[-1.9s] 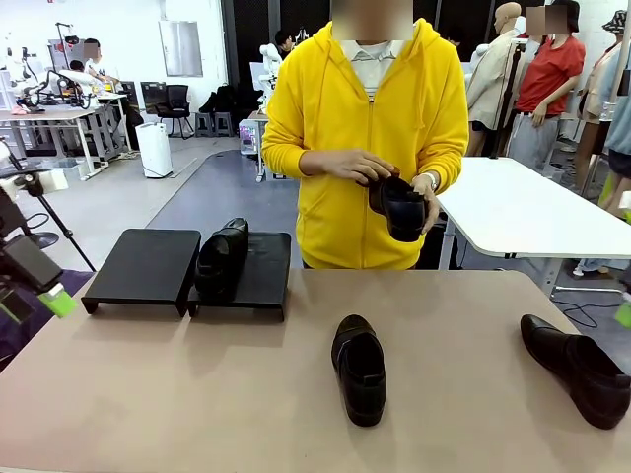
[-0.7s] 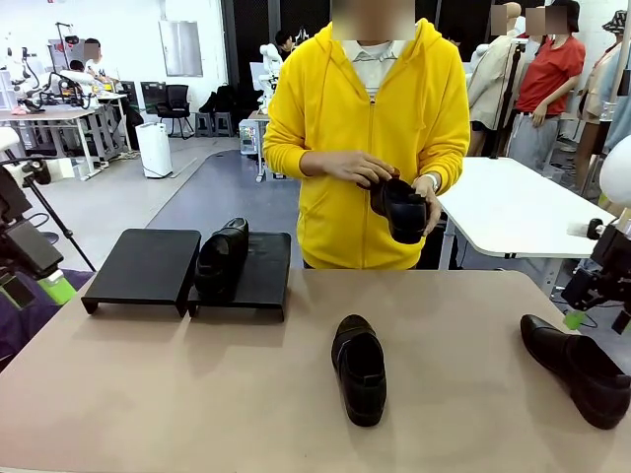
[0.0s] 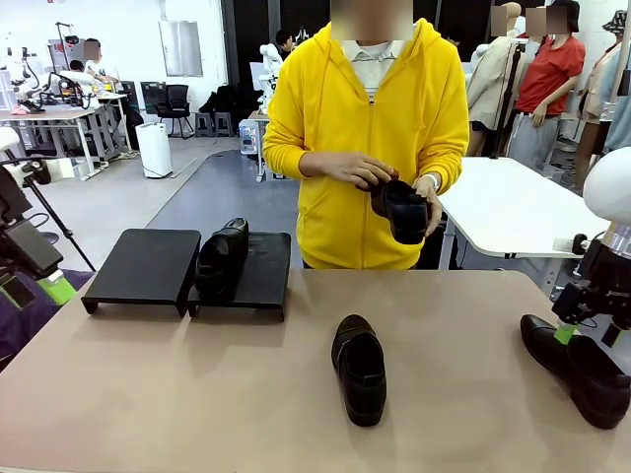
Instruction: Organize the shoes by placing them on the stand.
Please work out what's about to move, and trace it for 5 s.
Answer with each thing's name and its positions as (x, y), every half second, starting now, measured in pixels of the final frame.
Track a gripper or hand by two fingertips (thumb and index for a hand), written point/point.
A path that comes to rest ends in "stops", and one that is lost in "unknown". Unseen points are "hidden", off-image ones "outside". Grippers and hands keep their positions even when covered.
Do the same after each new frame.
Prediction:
black leather shoe with buckle: (578, 371) (578, 371) (578, 371) (578, 371) (575, 371) (578, 344) (604, 326) (613, 316) hidden hidden hidden
black leather shoe: (400, 210) (398, 209) (393, 204) (388, 200) (386, 194) (385, 195) (386, 202) (400, 239) (419, 319) (425, 366) (426, 368)
reddish-brown shoe brush: (380, 175) (381, 175) (374, 172) (367, 169) (345, 150) (337, 163) (337, 165) (336, 169) (336, 176) (338, 181) (341, 181)
hand on the left: (376, 168)/(393, 173) (377, 169)/(394, 173) (370, 164)/(387, 169) (363, 160)/(380, 165) (335, 145)/(351, 151) (330, 158)/(346, 169) (329, 161)/(345, 173) (328, 166)/(344, 179) (328, 171)/(341, 187) (330, 175)/(343, 191) (335, 177)/(349, 191)
hand on the right: (415, 195)/(426, 236) (413, 195)/(423, 235) (408, 189)/(419, 228) (403, 184)/(415, 221) (399, 178)/(410, 216) (399, 179)/(409, 218) (401, 188)/(410, 226) (418, 227)/(427, 264) (440, 313)/(452, 352) (437, 347)/(449, 384) (414, 301)/(423, 325)
robot's right gripper: (608, 347)/(561, 340) (600, 359)/(555, 354) (588, 372)/(545, 370) (578, 376)/(549, 376) (568, 375)/(560, 375) (579, 349)/(577, 349) outside (629, 330)/(628, 329) (599, 303)/(597, 303) outside outside

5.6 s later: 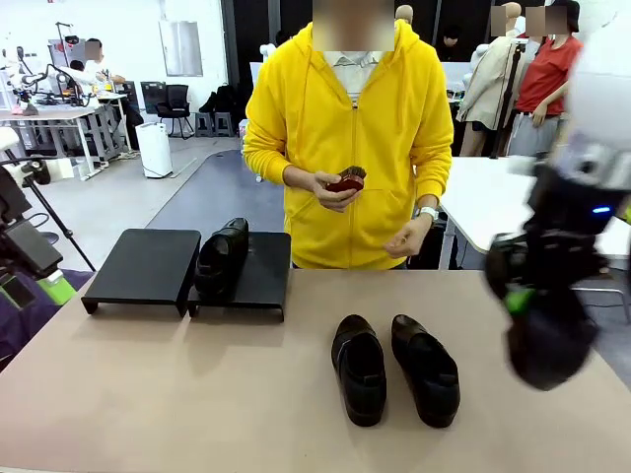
black leather shoe with buckle: (541, 315) (343, 372) (307, 375) (301, 388) (291, 386) (287, 386) (279, 396) stops
hand on the left: (340, 178)/(356, 191) (314, 256)/(314, 273) outside outside outside outside outside outside (321, 270)/(314, 284) stops
hand on the right: (385, 246)/(392, 255) outside outside outside (401, 268)/(408, 280) outside (428, 276)/(436, 288) (435, 281)/(443, 294) (431, 278)/(439, 292) (425, 275)/(433, 289) (420, 271)/(427, 285)
robot's right gripper: (513, 308)/(510, 308) (316, 367)/(313, 367) (285, 368)/(282, 368) (279, 384)/(276, 384) (268, 385)/(266, 386) (269, 383)/(263, 383) (279, 374)/(246, 375) (346, 342)/(287, 338) (491, 322)/(445, 309) (450, 326)/(403, 317) (587, 306)/(556, 280)

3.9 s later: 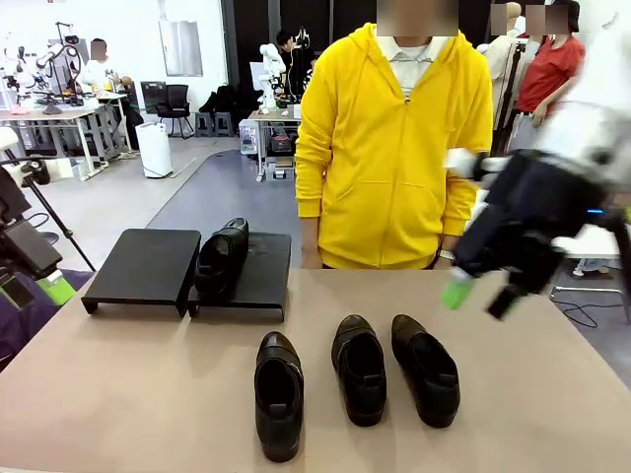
hand on the right: (432, 279)/(440, 293) (427, 275)/(434, 289) (421, 272)/(428, 286) (418, 270)/(424, 284) stops
robot's left gripper: (65, 298)/(31, 300) (65, 298)/(31, 300) (65, 298)/(31, 300) (65, 298)/(31, 300) (65, 298)/(31, 300) (65, 298)/(31, 300) (180, 303)/(134, 322) (263, 305)/(213, 323) (261, 306)/(213, 329) (288, 354)/(234, 368) (279, 370)/(227, 383)
robot's right gripper: (494, 318)/(448, 304) (445, 330)/(397, 323) (551, 304)/(516, 280) outside/(619, 264) outside/(613, 274) stops

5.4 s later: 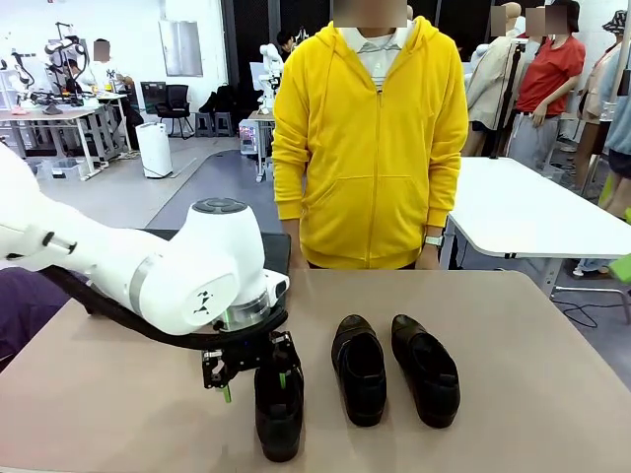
black leather shoe with buckle: (279, 396) (279, 396) (281, 394) (285, 384) (290, 363) (292, 345) (280, 330) (253, 273) (244, 241) (255, 240) (256, 241)
robot's left gripper: (282, 385)/(232, 396) (277, 388)/(246, 395) (266, 392)/(261, 393) (266, 381)/(263, 382) (267, 366)/(264, 366) (272, 347)/(270, 348) (265, 346)/(262, 346) (226, 264)/(224, 264) (231, 236)/(229, 236) (241, 239)/(239, 240) (242, 241)/(239, 242)

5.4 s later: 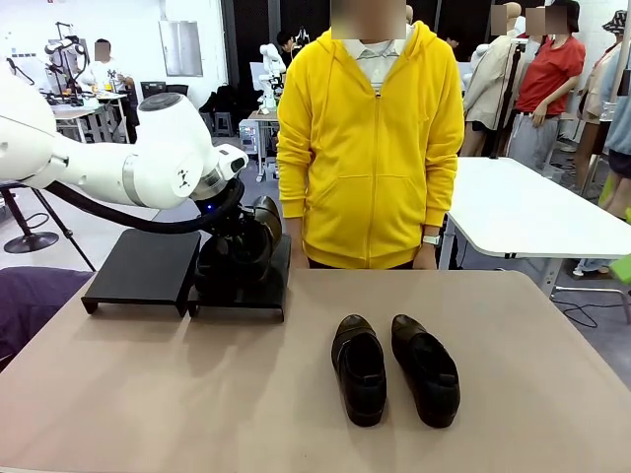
black leather shoe with buckle: (256, 242) (258, 247) (259, 253) stops
robot's left gripper: (241, 242)/(239, 242) (245, 248)/(243, 248) (249, 253)/(243, 254) (259, 246)/(236, 249) (262, 231)/(225, 235) (236, 215)/(194, 217) (180, 298)/(134, 308) (71, 311)/(41, 336) (105, 320)/(68, 341) stops
robot's right gripper: outside/(616, 273) outside/(616, 273) outside/(616, 273) outside/(616, 273) outside/(616, 273) outside/(616, 273) outside/(616, 273) outside/(616, 273) outside/(617, 273) outside/(617, 273) (609, 298)/(580, 274)

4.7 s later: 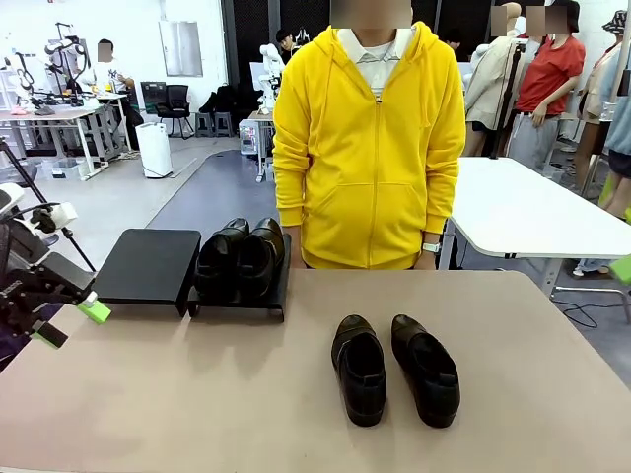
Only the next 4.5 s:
black leather shoe: (360, 370) (360, 370) (360, 370) (360, 370) (360, 370) (360, 370) (360, 370) (358, 370) (358, 371) (310, 410)
robot's right gripper: outside/(617, 273) (528, 300)/(482, 289) (416, 315)/(368, 323) (416, 332)/(368, 339) (408, 360)/(359, 360) (401, 366)/(353, 364) (392, 370)/(357, 368) (382, 374)/(373, 373) (379, 369)/(377, 369) (350, 420)/(348, 420)

